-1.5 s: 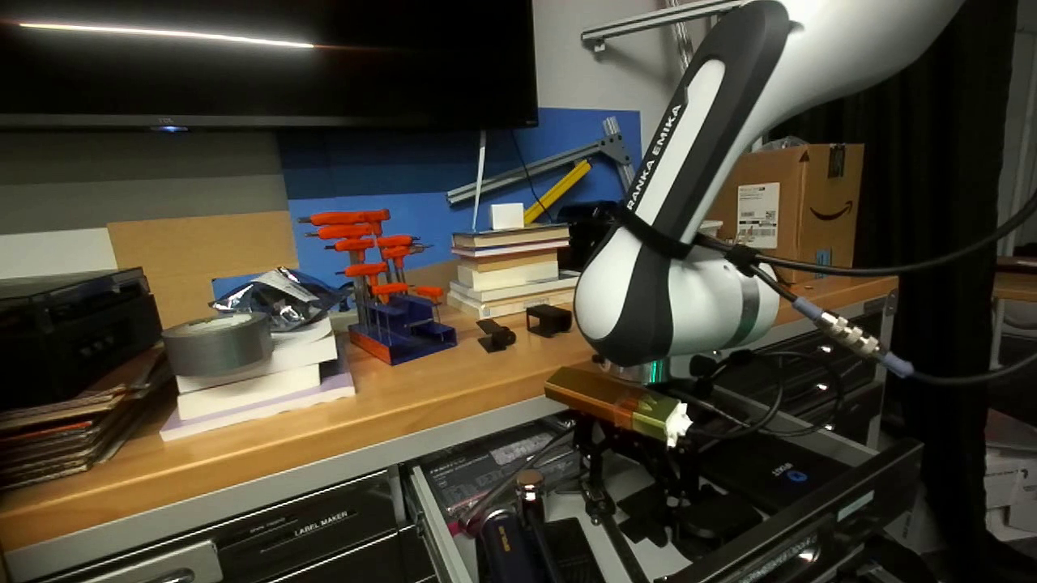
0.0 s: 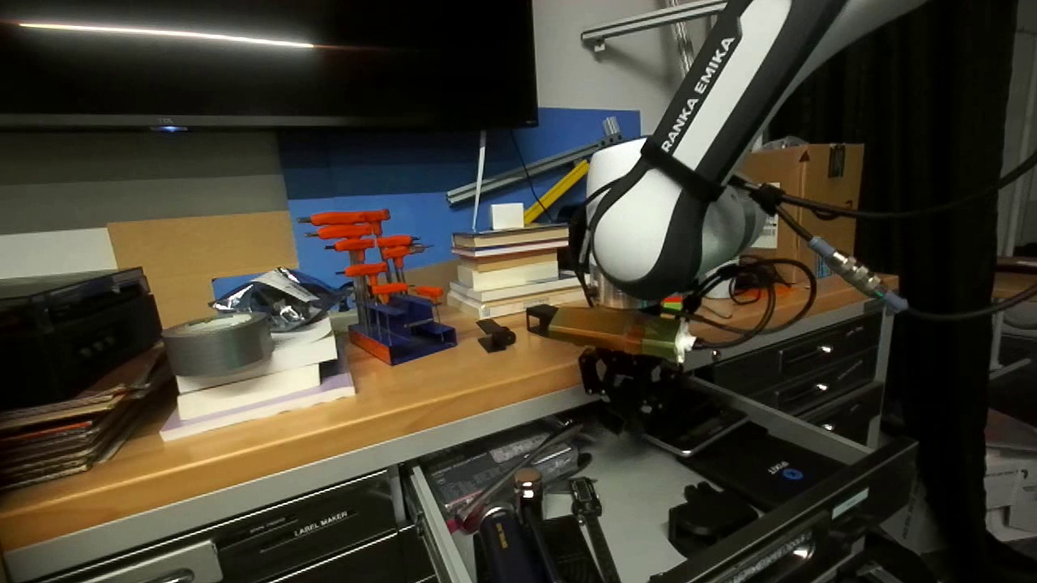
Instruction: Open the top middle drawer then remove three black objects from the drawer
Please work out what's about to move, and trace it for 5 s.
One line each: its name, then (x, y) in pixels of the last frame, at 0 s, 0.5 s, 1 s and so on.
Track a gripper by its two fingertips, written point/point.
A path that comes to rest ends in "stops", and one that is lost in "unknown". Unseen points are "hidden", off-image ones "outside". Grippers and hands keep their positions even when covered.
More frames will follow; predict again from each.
small black plastic clip: (632, 413) (622, 339) (616, 302) (623, 308) (624, 313) (614, 310) (619, 313) stops
gripper: (633, 424)/(625, 422) (630, 335)/(623, 334) (622, 302)/(616, 301) (635, 314)/(629, 314) (636, 319)/(631, 319) (646, 311)/(618, 315) (649, 303)/(604, 308) (646, 296)/(598, 304) (662, 264)/(611, 277) (745, 244)/(688, 257) (809, 271)/(751, 279)

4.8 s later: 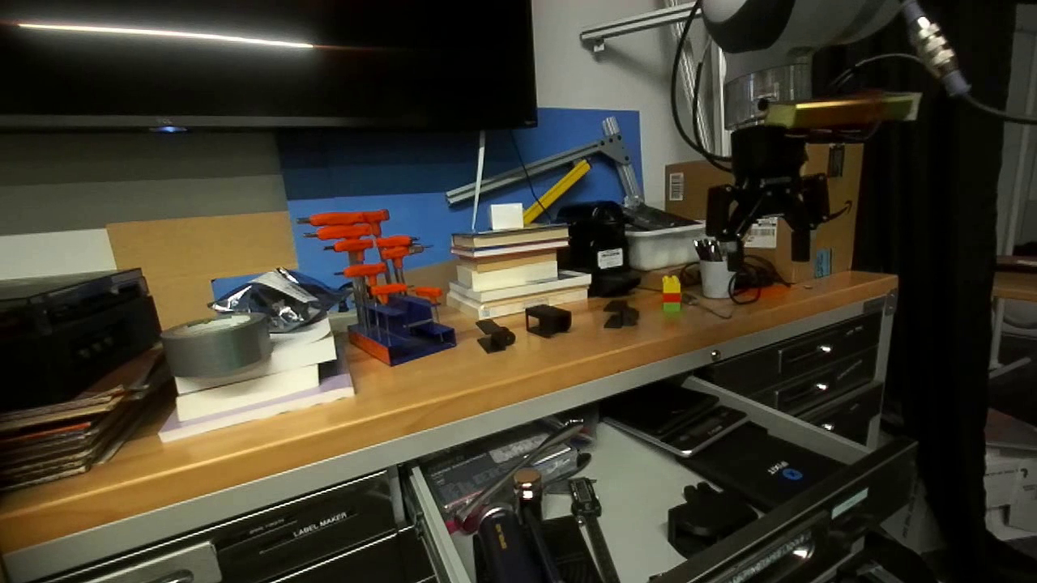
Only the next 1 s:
gripper: (799, 260)/(740, 271) (819, 269)/(761, 278) (843, 240)/(783, 248)

